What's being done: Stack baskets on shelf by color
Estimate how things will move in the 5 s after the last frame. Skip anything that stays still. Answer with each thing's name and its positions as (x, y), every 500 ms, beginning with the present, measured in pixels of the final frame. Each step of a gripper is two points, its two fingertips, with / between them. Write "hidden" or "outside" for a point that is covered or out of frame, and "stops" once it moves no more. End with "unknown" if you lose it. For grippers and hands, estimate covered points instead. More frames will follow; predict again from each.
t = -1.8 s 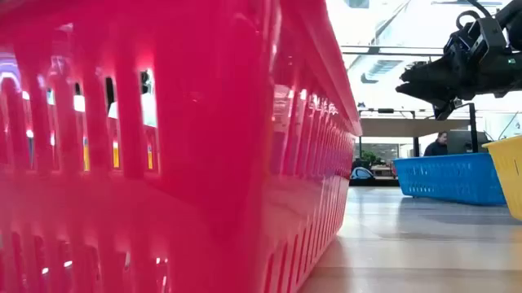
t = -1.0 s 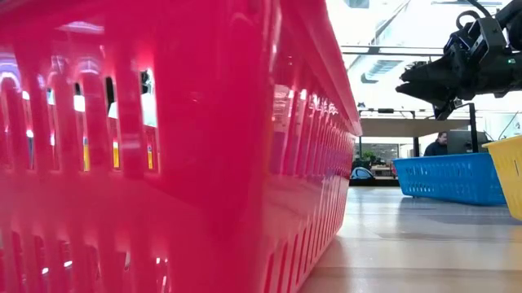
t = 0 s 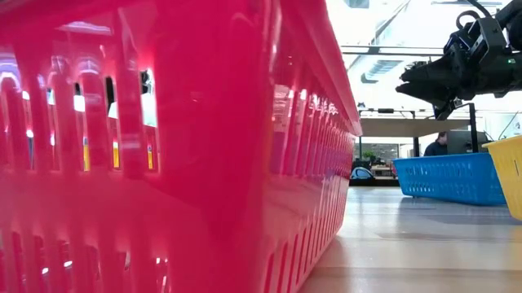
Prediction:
robot's right gripper: (400, 80)/(397, 89) (400, 80)/(397, 89) (400, 80)/(397, 89) (400, 78)/(397, 90) (398, 65)/(396, 80) (414, 20)/(412, 36) (411, 28)/(417, 42) (449, 90)/(462, 97) (472, 127)/(487, 129) (491, 150)/(505, 150) (491, 150)/(505, 149)

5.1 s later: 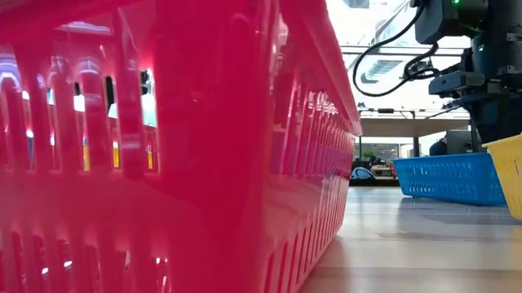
blue plastic basket: (458, 178) (458, 178) (458, 178) (458, 178) (459, 174) (446, 139) (415, 74) (394, 49) (398, 70) (411, 89) (414, 97)
robot's right gripper: (490, 150)/(505, 149) (472, 148)/(486, 148) (472, 152)/(484, 152) (481, 169)/(492, 167) (500, 174)/(501, 174) (462, 127)/(462, 127) (426, 69)/(426, 69) (408, 49)/(408, 49) (415, 71)/(415, 71) (429, 88)/(429, 88) (428, 96)/(428, 96)

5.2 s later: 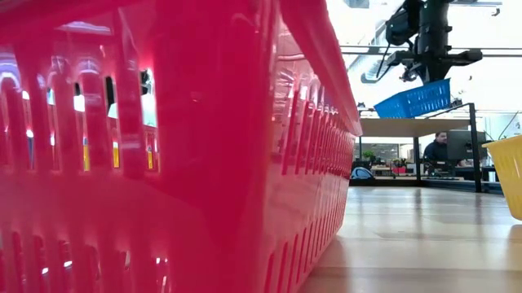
yellow plastic basket: (126, 165) (126, 165) (126, 165) (126, 165) (126, 165) (126, 165) (126, 165) (129, 157) (140, 116) hidden hidden
robot's left gripper: (146, 84)/(143, 71) (146, 83)/(143, 70) (147, 75)/(145, 59) (144, 53)/(142, 36) (122, 55)/(115, 34) (84, 102)/(65, 85) (69, 146)/(47, 137) (62, 155)/(58, 153) (126, 69)/(125, 68) (220, 11)/(220, 11) (271, 22)/(271, 22)
robot's right gripper: (430, 98)/(430, 98) (429, 98)/(432, 98) (429, 91)/(436, 90) (415, 50)/(421, 51) (410, 34)/(416, 36) stops

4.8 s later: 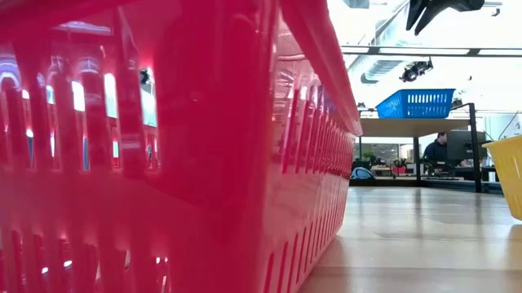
robot's left gripper: (254, 6)/(254, 6) (290, 39)/(290, 39) (303, 67)/(303, 67) (299, 74)/(299, 74) (298, 78)/(299, 78) (304, 80)/(306, 80) (295, 57)/(300, 55) (254, 14)/(257, 9) (220, 34)/(221, 27) (202, 47)/(201, 40) (182, 62)/(183, 61)
robot's right gripper: (408, 32)/(413, 34) (408, 32)/(413, 35) (408, 33)/(413, 35) (408, 33)/(413, 35) (408, 33)/(413, 35) (408, 32)/(413, 35) (403, 26)/(408, 30) (378, 1)/(382, 7) outside (317, 26)/(320, 40) (296, 79)/(297, 89)

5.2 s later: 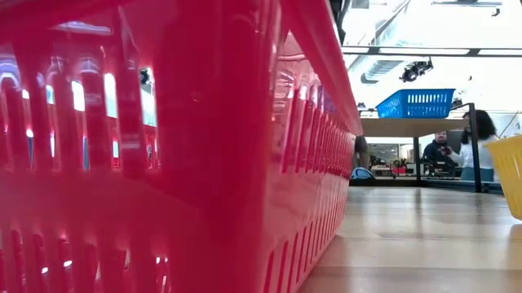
red plastic basket: hidden hidden hidden hidden (303, 65) (327, 29) (351, 26) (362, 59) (364, 83) (365, 100) (365, 104)
robot's left gripper: (176, 66)/(177, 66) (164, 73)/(164, 75) (164, 73)/(164, 75) (165, 73)/(164, 75) (167, 72)/(167, 74) stops
robot's right gripper: (290, 99)/(292, 107) (289, 153)/(291, 156) (296, 175)/(296, 175) (300, 126)/(300, 126) (315, 49)/(315, 49) (341, 9)/(341, 9) (361, 21)/(361, 21) (370, 61)/(370, 61) (370, 87)/(370, 87) (365, 98)/(365, 98) (365, 102)/(365, 102)

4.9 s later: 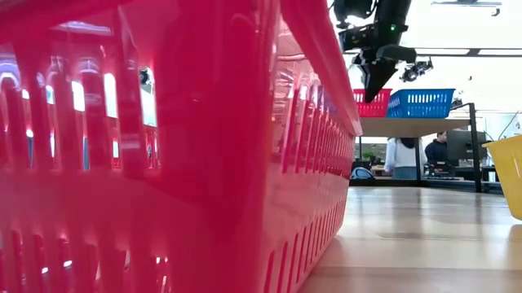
robot's left gripper: (165, 74)/(168, 74) (165, 75)/(168, 74) (165, 75)/(168, 74) (164, 76)/(166, 74) (167, 83)/(165, 81) (177, 89)/(182, 87) (182, 119)/(188, 118) (185, 141)/(192, 141) (186, 159)/(193, 159) (186, 167)/(193, 167) (190, 167)/(191, 167)
robot's right gripper: (366, 102)/(366, 102) (365, 102)/(364, 102) (366, 91)/(363, 91) (357, 59)/(355, 59) (349, 30)/(348, 32) (347, 29)/(349, 32) (343, 26)/(345, 30) stops

